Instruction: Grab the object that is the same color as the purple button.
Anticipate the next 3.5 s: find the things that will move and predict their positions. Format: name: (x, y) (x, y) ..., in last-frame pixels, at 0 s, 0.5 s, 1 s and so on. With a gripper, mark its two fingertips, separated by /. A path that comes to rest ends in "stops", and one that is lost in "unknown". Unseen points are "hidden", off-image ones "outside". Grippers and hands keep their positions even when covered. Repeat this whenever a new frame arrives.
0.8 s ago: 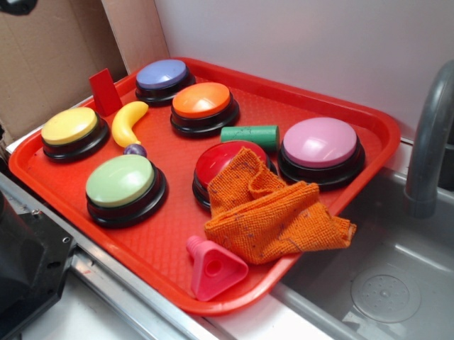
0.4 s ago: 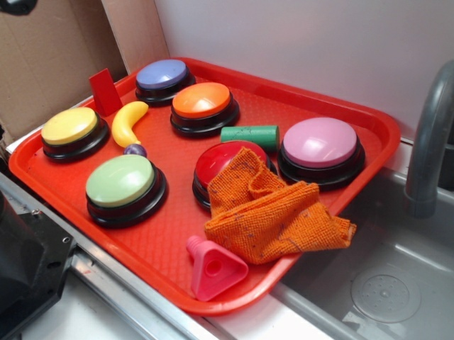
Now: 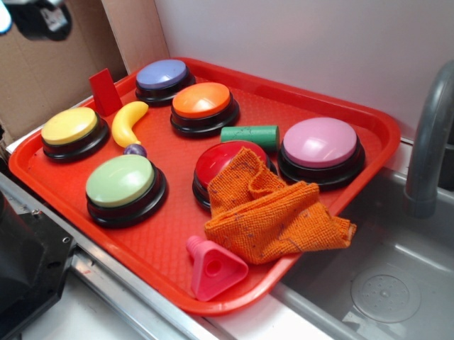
small purple ball: (135, 154) (135, 154) (135, 154) (135, 154) (135, 154) (130, 125) (120, 77) (113, 38)
robot's right gripper: (11, 39)/(59, 41) (52, 92)/(110, 85) (84, 121)/(137, 113) (108, 149)/(158, 143) (122, 166)/(171, 160) (127, 165)/(160, 162) (118, 101)/(149, 103) (110, 38)/(136, 43)

